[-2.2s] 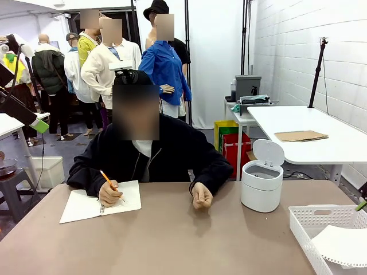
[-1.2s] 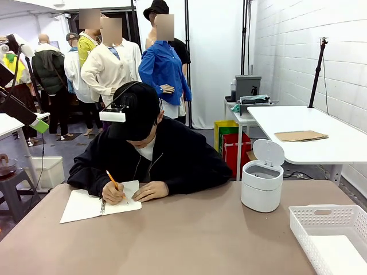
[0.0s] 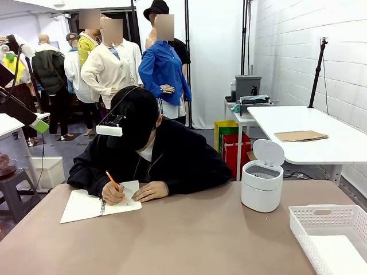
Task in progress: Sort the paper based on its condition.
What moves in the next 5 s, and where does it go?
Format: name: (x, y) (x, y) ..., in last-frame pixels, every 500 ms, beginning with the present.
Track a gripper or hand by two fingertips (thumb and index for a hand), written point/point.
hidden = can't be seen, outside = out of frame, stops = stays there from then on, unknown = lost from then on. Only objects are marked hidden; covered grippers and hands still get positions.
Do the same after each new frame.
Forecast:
orange pencil: (117, 187) (117, 187) (115, 188) (114, 188) (112, 188) (111, 188) (111, 188) (110, 188) (110, 187) (111, 187) (119, 187)
hand on the left: (122, 189)/(123, 196) (121, 189)/(123, 196) (119, 189)/(122, 197) (118, 190)/(120, 197) (116, 190)/(119, 197) (115, 190)/(118, 197) (115, 190)/(117, 197) (115, 190)/(117, 197) (114, 190)/(116, 197) (116, 190)/(117, 196) (123, 189)/(125, 195)
robot's left gripper: (47, 130)/(30, 117) (47, 130)/(30, 117) (47, 130)/(30, 117) (47, 130)/(30, 117) (47, 130)/(30, 117) (47, 130)/(30, 117) (47, 130)/(30, 117) (50, 130)/(34, 117) (62, 124)/(47, 113) stops
robot's right gripper: outside outside outside outside outside/(350, 147) (321, 124)/(287, 123) (274, 109)/(246, 108) (273, 108)/(245, 109) (259, 102)/(238, 112) (245, 93)/(224, 102) (227, 94)/(206, 100)

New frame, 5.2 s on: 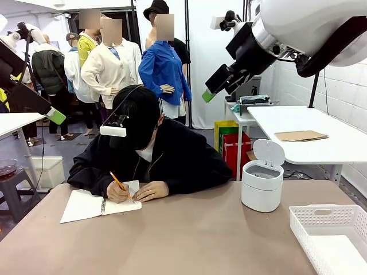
white perforated paper sheet: (122, 198) (122, 198) (122, 198) (123, 199) (126, 200) (128, 201) (128, 201) (128, 201) (128, 200) (125, 191) (127, 195)
open spiral notebook: (102, 202) (102, 202) (102, 202) (104, 202) (108, 202) stops
orange pencil: (122, 187) (121, 187) (120, 186) (113, 189) (104, 194) (99, 203) stops
hand on the left: (126, 189)/(128, 195) (126, 189)/(128, 195) (124, 188)/(126, 194) (117, 191)/(116, 198) (106, 197)/(101, 205) (102, 199)/(99, 211) (103, 199)/(100, 212) (105, 200)/(101, 212) stops
hand on the right: (138, 191)/(132, 198) (138, 191)/(132, 198) (138, 191)/(132, 198) (138, 187)/(133, 194) (139, 181)/(134, 187) (120, 201)/(116, 214) (121, 203)/(118, 214) (127, 200)/(126, 209) (133, 198)/(133, 203) (135, 192)/(138, 194) (137, 189)/(139, 195)
robot's right gripper: (226, 93)/(205, 99) (226, 93)/(204, 99) (226, 93)/(204, 99) (226, 93)/(204, 99) (226, 93)/(204, 99) (228, 97)/(207, 103) (236, 99)/(215, 106) (240, 101)/(219, 109) stops

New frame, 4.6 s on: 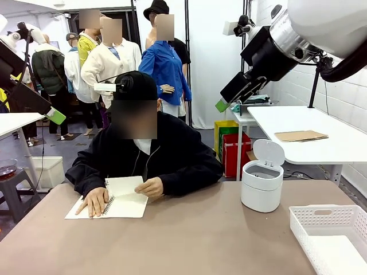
white perforated paper sheet: (124, 188) (127, 194) (128, 191) (134, 188) (143, 182) (143, 182) (137, 173) (140, 163) (170, 173) (199, 182) (207, 181)
hand on the left: (107, 201)/(103, 212) (107, 201)/(103, 212) (107, 202)/(103, 212) (107, 202)/(102, 212) (106, 202)/(100, 213) (105, 199)/(100, 211) (112, 183)/(112, 193) (120, 166)/(129, 173) (115, 174)/(121, 182) (110, 182)/(113, 191) (109, 185)/(110, 193)
hand on the right: (135, 190)/(139, 191) (138, 189)/(140, 194) (141, 188)/(144, 190) (146, 185)/(147, 190) (155, 183)/(153, 187) (152, 184)/(153, 187) (153, 174)/(150, 180) (160, 162)/(151, 172) (175, 172)/(167, 181) (190, 182)/(183, 190) (195, 182)/(186, 188)

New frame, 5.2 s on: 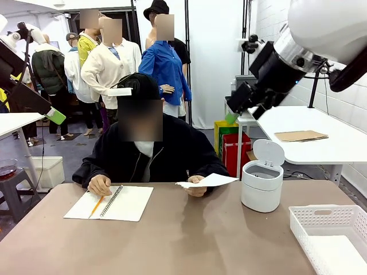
white perforated paper sheet: (208, 181) (209, 182) (209, 182) (209, 181) (209, 181) (208, 181) (206, 184) (204, 187) stops
robot's right gripper: (255, 120)/(229, 123) (283, 155)/(246, 151) (290, 184)/(248, 173) (285, 181)/(243, 170) (253, 196)/(218, 177) (235, 196)/(209, 173) (223, 189)/(204, 165) (217, 193)/(199, 170) (217, 192)/(199, 169) (218, 192)/(200, 169) (226, 190)/(206, 166)

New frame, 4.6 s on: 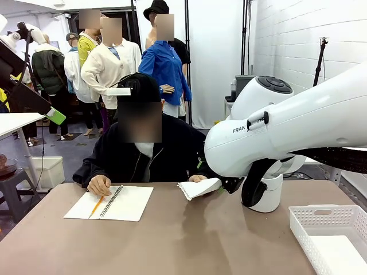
white perforated paper sheet: (204, 187) (205, 190) (204, 205) (206, 214) (198, 186) (202, 189) (204, 191) (205, 192) (205, 192) stops
hand on the right: (198, 181)/(190, 187) (198, 181)/(191, 187) (197, 180)/(192, 187) (202, 194)/(204, 194) (196, 185)/(192, 190) (199, 187)/(195, 193) stops
robot's right gripper: (218, 192)/(200, 169) (230, 189)/(210, 165) (232, 200)/(210, 174) (222, 209)/(201, 183) (216, 204)/(196, 178) (215, 206)/(196, 180) (214, 206)/(196, 180) (216, 205)/(199, 180) (215, 204)/(198, 180) (210, 198)/(202, 187) (206, 193)/(206, 192)

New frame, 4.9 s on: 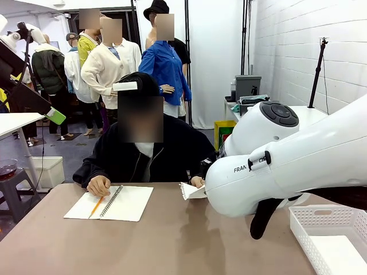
white perforated paper sheet: (204, 190) (200, 189) (209, 184) (238, 162) (278, 152) (309, 168) (315, 169) (317, 169) (321, 174) (322, 181) (325, 191)
open spiral notebook: (111, 203) (111, 203) (111, 203) (106, 204) (101, 204) stops
orange pencil: (98, 205) (98, 205) (97, 205) (98, 184) (111, 181) (119, 189) stops
hand on the left: (108, 187)/(108, 194) (108, 187)/(108, 194) (104, 196)/(98, 201) (103, 185)/(103, 188) (118, 180)/(122, 188) (124, 191)/(129, 198) stops
hand on the right: (200, 187)/(197, 192) (189, 187)/(192, 193) (164, 193)/(168, 200) (139, 196)/(138, 203) (135, 193)/(133, 200) stops
robot's right gripper: (206, 193)/(205, 192) (206, 189)/(206, 189) (213, 176)/(213, 176) (242, 149)/(242, 148) (286, 131)/(286, 130) (317, 155)/(317, 155) (327, 160)/(326, 160) (330, 159)/(330, 159) (337, 163)/(337, 162) (331, 168)/(331, 168) (336, 187)/(335, 187)

